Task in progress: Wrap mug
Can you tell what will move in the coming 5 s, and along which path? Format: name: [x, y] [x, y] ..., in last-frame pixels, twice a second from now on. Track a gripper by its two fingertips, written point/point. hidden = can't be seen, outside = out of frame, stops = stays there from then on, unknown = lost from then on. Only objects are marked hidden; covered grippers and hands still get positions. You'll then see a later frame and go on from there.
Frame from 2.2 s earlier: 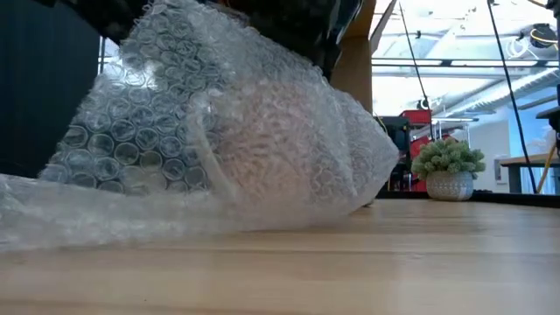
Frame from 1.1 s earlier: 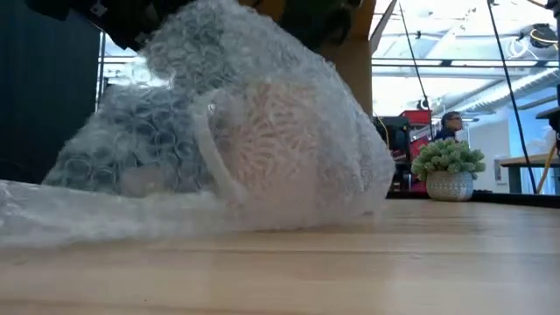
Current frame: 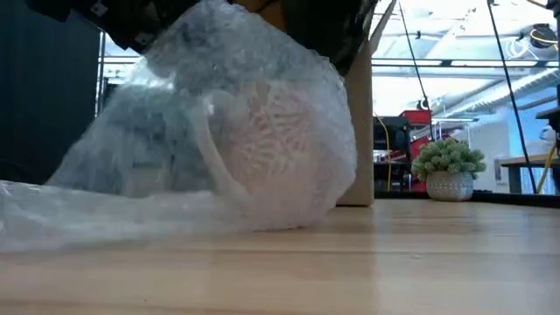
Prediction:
orange patterned mug: [266, 153] [267, 153] [269, 153] [270, 153] [270, 153] [270, 153] [272, 153] [279, 153] [287, 153] [278, 152] [272, 152]
bubble wrap sheet: [194, 142] [197, 143] [200, 144] [201, 144] [200, 144] [195, 141] [194, 139] [205, 141] [221, 147] [209, 147] [197, 142]
left gripper: [227, 98]/[238, 88] [225, 96]/[236, 86] [222, 94]/[233, 84] [219, 96]/[235, 85] [214, 104]/[240, 92] [200, 116]/[237, 103] [197, 118]/[236, 105] [191, 103]/[226, 88] [167, 86]/[196, 68] [104, 144]/[137, 124] [40, 180]/[68, 163]
right gripper: [293, 88]/[324, 101] [283, 90]/[314, 102] [273, 93]/[304, 104] [267, 94]/[297, 105] [268, 92]/[299, 102] [271, 77]/[305, 90] [279, 90]/[317, 103] [286, 101]/[319, 114] [287, 101]/[309, 114] [280, 104]/[301, 117] [275, 105]/[295, 118]

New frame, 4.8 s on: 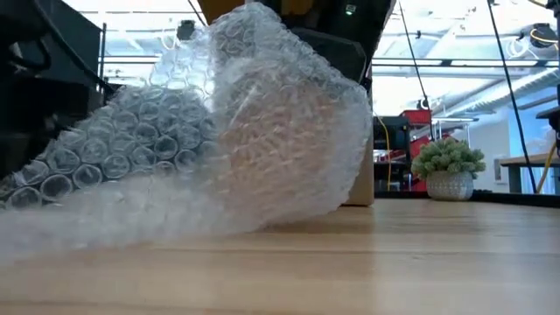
orange patterned mug: [273, 151] [270, 152] [246, 154] [229, 152] [219, 150] [220, 149] [222, 149] [223, 149] [216, 150] stops
bubble wrap sheet: [201, 147] [194, 136] [178, 117] [147, 121] [143, 131] [144, 134] [144, 135] [144, 136] [144, 129] [144, 125] [142, 129]
left gripper: [66, 179]/[101, 157] [31, 162]/[48, 151] [56, 60]/[74, 51] [131, 46]/[152, 36] [166, 76]/[187, 63] [177, 81]/[195, 68] [185, 79]/[200, 65] [184, 68]/[201, 51] [140, 52]/[157, 37] [101, 36]/[117, 24] [81, 19]/[100, 10]
right gripper: [276, 105]/[296, 118] [273, 105]/[293, 118] [248, 101]/[268, 111] [231, 97]/[250, 107] [220, 95]/[240, 105] [221, 94]/[241, 105] [225, 94]/[244, 105] [227, 94]/[247, 105] [220, 96]/[239, 107] [215, 98]/[235, 108] [220, 96]/[239, 107]

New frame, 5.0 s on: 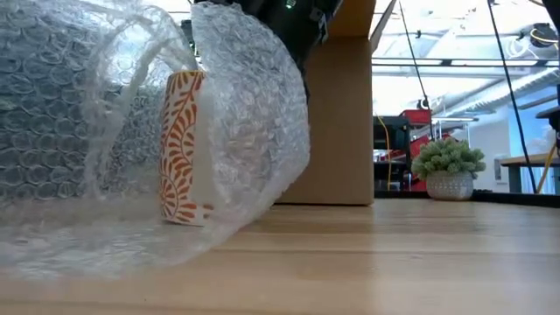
orange patterned mug: [214, 150] [214, 150] [225, 151] [229, 151] [232, 152] [237, 152] [245, 153] [254, 154] [261, 155] stops
bubble wrap sheet: [142, 129] [142, 131] [148, 134] [150, 137] [176, 139] [212, 140] [236, 139] [254, 138] [269, 137] [278, 135] [286, 134]
left gripper: [79, 18]/[98, 9] [152, 44]/[170, 34] [188, 66]/[206, 55] [192, 72]/[213, 58] [181, 61]/[202, 46] [166, 44]/[185, 30] [174, 59]/[199, 42] [193, 89]/[227, 68] [207, 110]/[247, 87] [213, 114]/[248, 90] [219, 117]/[249, 93]
right gripper: [220, 96]/[240, 107] [220, 96]/[240, 107] [233, 93]/[254, 103] [236, 80]/[261, 89] [240, 82]/[266, 90] [247, 93]/[273, 100] [262, 95]/[287, 105] [280, 93]/[305, 108] [294, 91]/[318, 108] [297, 90]/[322, 104] [301, 88]/[327, 99]

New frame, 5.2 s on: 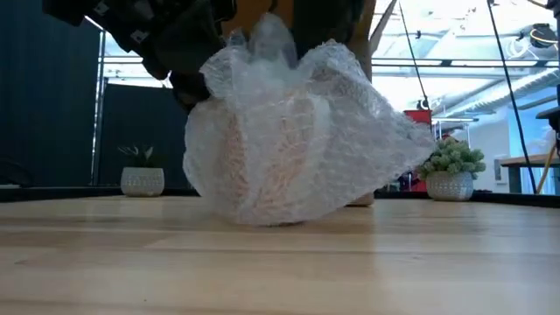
orange patterned mug: [264, 155] [269, 155] [270, 155] [272, 155] [276, 155] [280, 155] [281, 155] [283, 154] [286, 152] stops
bubble wrap sheet: [289, 133] [293, 147] [296, 137] [297, 138] [302, 141] [305, 143] [307, 145] [309, 147] [312, 148] stops
left gripper: [220, 118]/[249, 94] [249, 89]/[276, 72] [229, 114]/[255, 94] [230, 114]/[258, 94] [233, 114]/[263, 94] [235, 114]/[266, 93] [235, 113]/[266, 93] [229, 111]/[257, 94] [211, 108]/[233, 96] [193, 105]/[210, 98] [152, 145]/[168, 139]
right gripper: [302, 88]/[328, 98] [306, 96]/[333, 105] [311, 88]/[346, 101] [325, 85]/[356, 98] [303, 89]/[345, 102] [303, 90]/[339, 102] [302, 90]/[330, 100] [289, 96]/[310, 104] [289, 98]/[309, 107] stops

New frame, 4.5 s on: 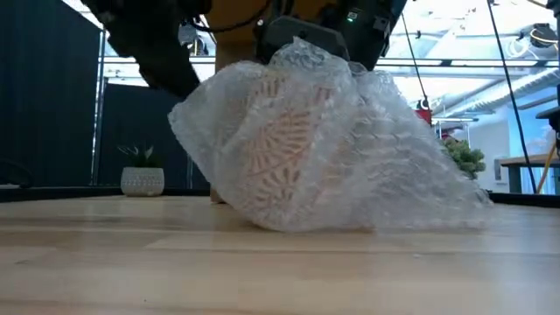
orange patterned mug: [289, 151] [289, 151] [295, 150] [302, 149] [294, 149] [288, 150] [294, 151] [297, 151] [299, 151] [303, 151] [304, 152]
bubble wrap sheet: [315, 149] [315, 149] [324, 144] [332, 141] [326, 142] [325, 142] [340, 134] [344, 134] [348, 135] [352, 127] [352, 126]
left gripper: [193, 105]/[210, 98] [152, 145]/[168, 139] [211, 106]/[233, 89] [233, 101]/[264, 74] [220, 101]/[255, 74] [226, 103]/[267, 77] [230, 111]/[268, 85] [235, 108]/[275, 83] [241, 105]/[282, 81] [243, 109]/[286, 81] [244, 110]/[288, 82]
right gripper: [289, 101]/[308, 109] [289, 101]/[308, 109] [295, 97]/[314, 106] [301, 92]/[320, 101] [292, 92]/[311, 101] [292, 87]/[314, 95] [309, 66]/[342, 72] [303, 68]/[340, 75] [297, 70]/[337, 77] [329, 49]/[373, 56] [366, 49]/[429, 57]

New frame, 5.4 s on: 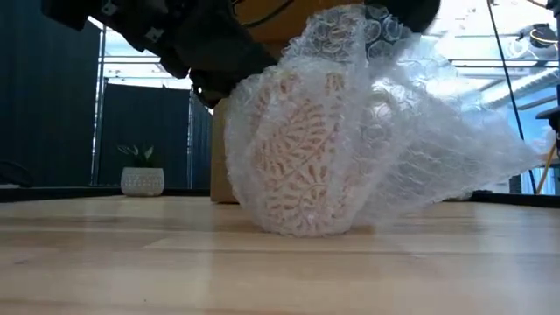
orange patterned mug: [306, 152] [299, 152] [291, 152] [278, 150] [279, 150] [277, 150] [278, 153] [278, 156] stops
bubble wrap sheet: [355, 127] [335, 117] [317, 108] [304, 101] [304, 101] [297, 101] [297, 114] [297, 127] stops
left gripper: [245, 110]/[290, 82] [243, 115]/[280, 88] [238, 117]/[271, 91] [227, 112]/[261, 88] [227, 112]/[261, 88] [227, 114]/[261, 89] [234, 110]/[265, 87] [241, 107]/[270, 86] [243, 107]/[272, 87] stops
right gripper: [359, 70]/[392, 70] [327, 70]/[359, 75] [299, 68]/[329, 77] [284, 60]/[311, 68] [284, 57]/[311, 66] [282, 54]/[306, 60] [287, 64]/[309, 73] [293, 74]/[312, 86] [290, 55]/[307, 65] [315, 82]/[331, 92] [309, 112]/[323, 123]

